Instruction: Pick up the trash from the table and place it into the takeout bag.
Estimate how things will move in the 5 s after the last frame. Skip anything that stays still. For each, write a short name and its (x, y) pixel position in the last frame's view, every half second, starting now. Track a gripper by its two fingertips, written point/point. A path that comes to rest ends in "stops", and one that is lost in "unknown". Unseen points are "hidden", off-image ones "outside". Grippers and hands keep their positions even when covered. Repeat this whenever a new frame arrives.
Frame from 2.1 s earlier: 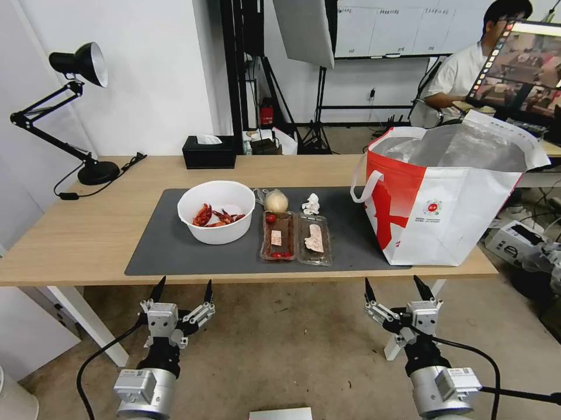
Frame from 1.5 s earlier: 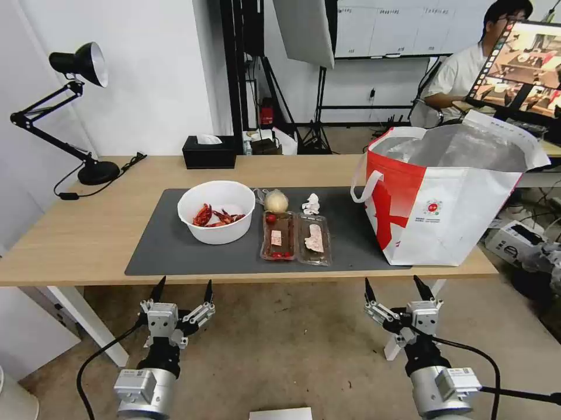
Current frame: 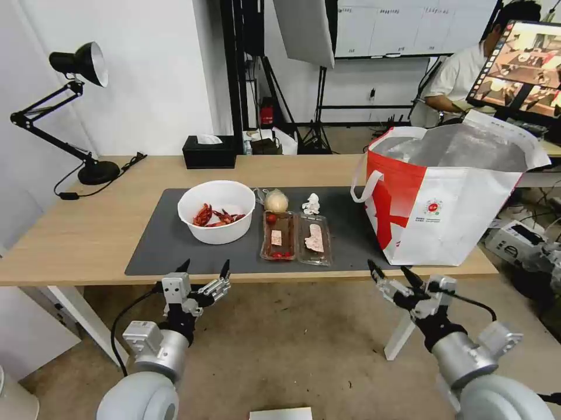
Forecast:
robot's left gripper: (187, 262)/(228, 261) (175, 259)/(217, 259) (172, 264)/(214, 263) (172, 267)/(215, 267) (172, 268)/(215, 268) stops
robot's right gripper: (400, 267)/(370, 258) (356, 267)/(346, 239) (325, 265)/(317, 234) (320, 269)/(313, 237) (323, 269)/(316, 237) (319, 271)/(312, 239) (317, 270)/(310, 238) (312, 267)/(306, 236) (311, 261)/(305, 230) (321, 247)/(312, 218) (318, 231)/(307, 204)

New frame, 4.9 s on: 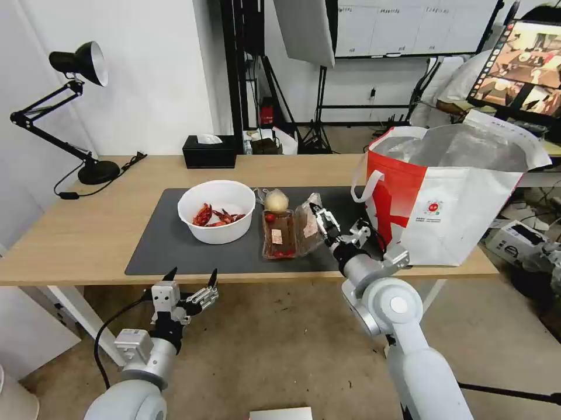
clear plastic clamshell food container: (293, 230) (282, 230) stops
robot's left gripper: (175, 270)/(217, 271) (174, 273)/(216, 273) (172, 272)/(214, 272) (173, 270)/(214, 269) (177, 267)/(217, 266) (179, 266)/(219, 265) (190, 263)/(228, 263) (219, 251)/(248, 247) (239, 252)/(260, 239) (241, 258)/(264, 245) (253, 253)/(276, 240)
robot's right gripper: (322, 233)/(311, 206) (294, 227)/(281, 200) (276, 228)/(263, 201) (304, 202)/(279, 195) (286, 191)/(276, 195) (276, 208)/(276, 208) (277, 213)/(276, 213) stops

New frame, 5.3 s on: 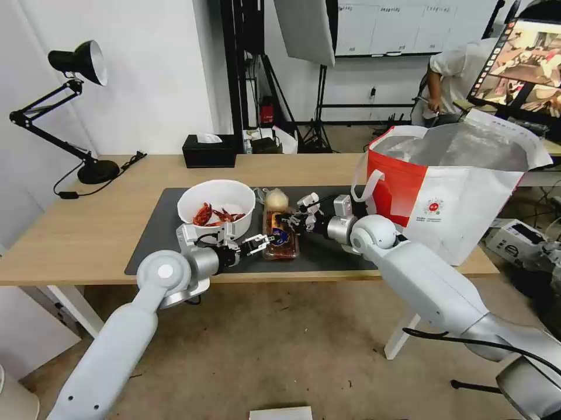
clear plastic clamshell food container: (280, 234) (280, 234) (280, 234) (280, 234) (282, 234) (278, 221) (273, 205) (273, 184) (291, 148) (328, 109) (376, 89)
robot's left gripper: (257, 249)/(280, 236) (260, 250)/(284, 238) (262, 250)/(286, 238) (265, 250)/(283, 241) (272, 245)/(276, 243) (273, 242)/(273, 242) (272, 232)/(272, 232) (260, 194)/(260, 194) (274, 166)/(274, 166) (322, 125)/(322, 125) (373, 109)/(373, 109)
robot's right gripper: (277, 217)/(277, 217) (278, 216)/(278, 216) (277, 216)/(277, 216) (276, 215)/(276, 215) (277, 215)/(277, 215) (281, 204)/(280, 204) (313, 188)/(313, 188) (352, 235)/(344, 239) (385, 274)/(357, 285) (400, 299)/(363, 311) (394, 314)/(357, 327)

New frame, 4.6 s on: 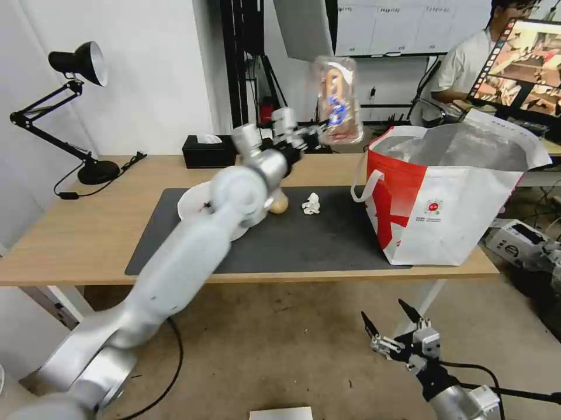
clear plastic clamshell food container: (338, 101) (385, 86) (429, 92) (439, 106) hidden hidden hidden hidden hidden hidden hidden
robot's left gripper: (332, 119)/(332, 119) (379, 106)/(379, 106) (411, 112)/(412, 112) (420, 128)/(421, 128) (411, 132)/(425, 138) (387, 123)/(425, 137) (347, 132)/(387, 146) (303, 144)/(340, 158) (243, 191)/(278, 202) (211, 239)/(246, 246) (182, 262)/(219, 268)
robot's right gripper: (401, 303)/(363, 315) (394, 315)/(357, 328) (390, 317)/(353, 330) (391, 323)/(354, 336) (387, 323)/(350, 336) (382, 321)/(346, 334) (380, 317)/(344, 330) (375, 312)/(339, 326) (370, 309)/(335, 323) (368, 309)/(332, 324) (380, 301)/(343, 315)

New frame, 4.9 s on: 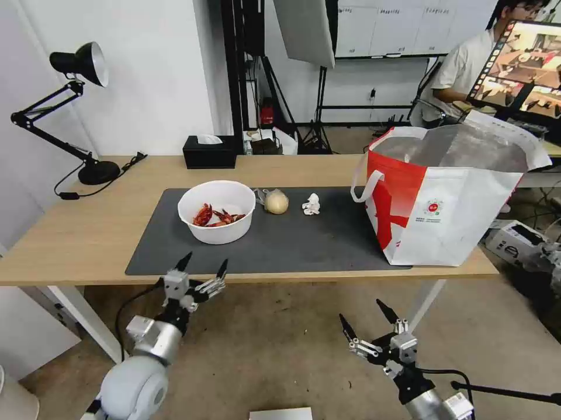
robot's left gripper: (190, 254)/(227, 261) (156, 282)/(194, 287) (158, 284)/(196, 290) (159, 285)/(198, 291) (163, 279)/(202, 286) (164, 282)/(202, 289) (165, 280)/(203, 287) (168, 281)/(205, 288) stops
robot's right gripper: (378, 303)/(341, 317) (385, 299)/(347, 310) (386, 300)/(349, 313) (382, 299)/(345, 312) (350, 255)/(314, 270) (334, 228)/(302, 240) (336, 201)/(304, 202) (341, 196)/(309, 194) (335, 198)/(304, 197) (335, 202)/(304, 201) (329, 204)/(304, 203)

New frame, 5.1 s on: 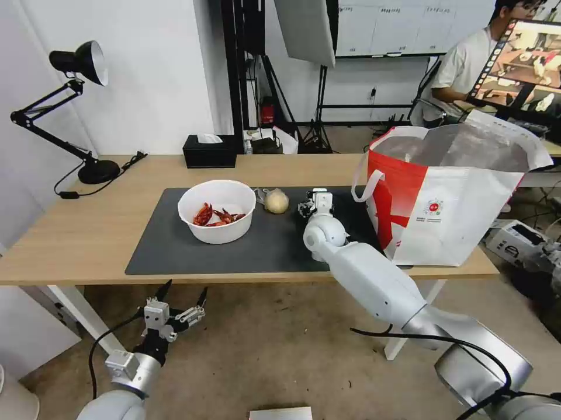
crumpled white tissue: (311, 205) (310, 204) (306, 197) (321, 176) (334, 153) (405, 118) (436, 131) (430, 149) hidden hidden hidden
robot's left gripper: (170, 282)/(207, 289) (176, 283)/(212, 290) (176, 282)/(213, 289) (175, 281)/(212, 288) (175, 283)/(212, 289) (182, 285)/(219, 292) (189, 283)/(226, 291) stops
robot's right gripper: (327, 203)/(304, 202) (316, 201)/(311, 201) (311, 191)/(311, 191) (325, 172)/(325, 172) (339, 147)/(339, 147) (420, 105)/(419, 105) (444, 124)/(444, 124) (452, 132)/(426, 135) (463, 137)/(413, 141) (461, 134)/(412, 137) (441, 134)/(394, 135)

